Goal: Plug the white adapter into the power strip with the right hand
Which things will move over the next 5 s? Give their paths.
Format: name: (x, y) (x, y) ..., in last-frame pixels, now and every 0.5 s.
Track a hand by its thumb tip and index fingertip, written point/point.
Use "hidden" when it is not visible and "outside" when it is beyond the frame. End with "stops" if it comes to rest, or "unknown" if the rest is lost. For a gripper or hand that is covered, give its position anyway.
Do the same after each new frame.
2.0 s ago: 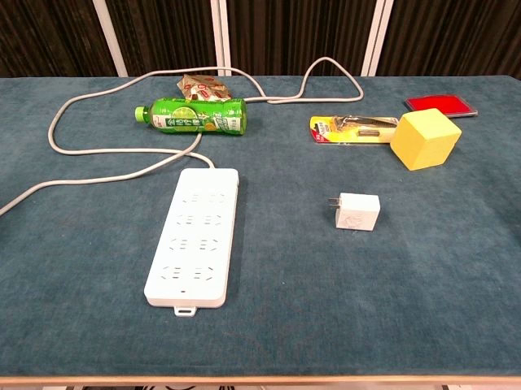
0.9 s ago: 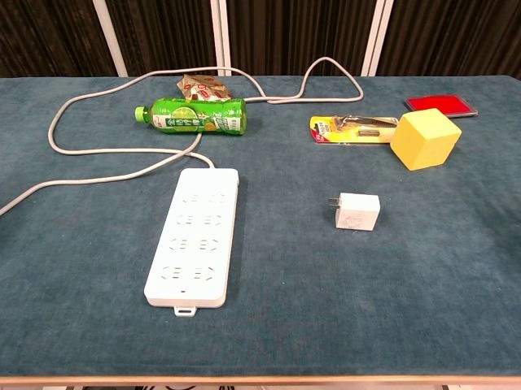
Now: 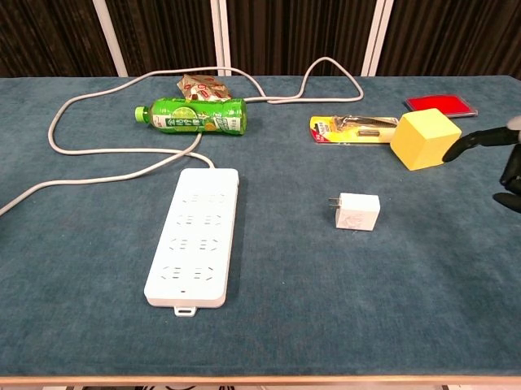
white adapter: (357, 211) (357, 211) (356, 211) (352, 212) (338, 205) (326, 203) stops
right robot hand: (495, 197)/(445, 159) (442, 228)/(397, 198) (431, 238)/(388, 209) (414, 235)/(375, 209) (394, 221)/(355, 193) (364, 195)/(329, 153) (350, 186)/(323, 130) (347, 194)/(331, 139) (325, 209)/(314, 158) (318, 199)/(314, 155) (315, 208)/(312, 172)

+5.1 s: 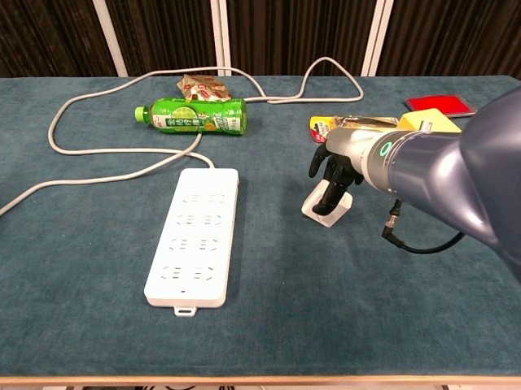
white adapter: (326, 203) (326, 203) (326, 203) (326, 203) (326, 202) (326, 197) (330, 177) (323, 160) (299, 158) (267, 160) (235, 165)
right robot hand: (315, 210)/(312, 175) (320, 209)/(317, 179) (322, 214)/(320, 184) (321, 214)/(320, 185) (318, 213)/(319, 186) (319, 209)/(319, 181) (325, 190)/(314, 162) (321, 173)/(302, 145) (297, 170)/(278, 142) (264, 173)/(249, 143) (233, 178)/(218, 147)

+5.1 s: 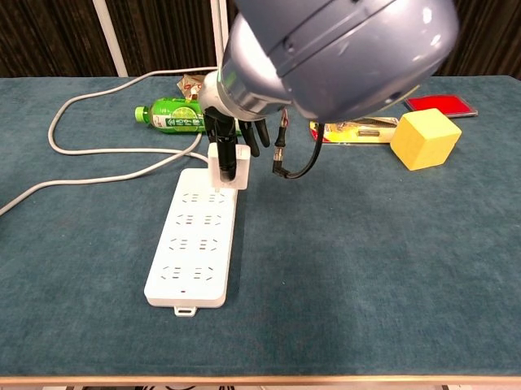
white adapter: (229, 167) (220, 164) (218, 167) (221, 174) (222, 178) (224, 178) (226, 179) (224, 181) (218, 185) (210, 188) (208, 189)
white power strip: (194, 239) (194, 239) (194, 239) (194, 239) (194, 239) (194, 239) (194, 239) (193, 239) (189, 243) (184, 246) (182, 248)
right robot hand: (226, 179)/(212, 148) (217, 176)/(204, 146) (215, 179)/(204, 149) (218, 185)/(206, 156) (219, 189)/(207, 159) (220, 190)/(209, 160) (222, 190)/(211, 161) (220, 192)/(209, 162) (214, 196)/(203, 166) (208, 202)/(195, 169) (207, 203)/(193, 171)

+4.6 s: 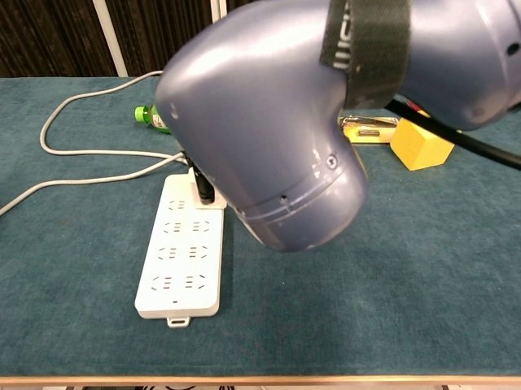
right robot hand: (207, 202)/(193, 170) (207, 203)/(192, 171) (207, 205)/(192, 172) (208, 205)/(191, 171) (216, 206)/(186, 163) (225, 187)/(195, 145) (271, 145)/(237, 96) (269, 169)/(231, 119) (257, 195)/(217, 144) (243, 214)/(203, 163) (236, 222)/(197, 171)

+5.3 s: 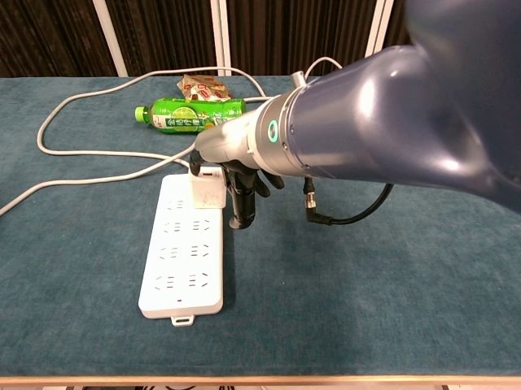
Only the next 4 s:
right robot hand: (234, 224)/(195, 173) (228, 225)/(189, 174) (227, 226)/(187, 174) (232, 226)/(190, 173) (237, 229)/(194, 175) (236, 229)/(195, 176) (240, 172)/(212, 131) (321, 73)/(306, 31) outside

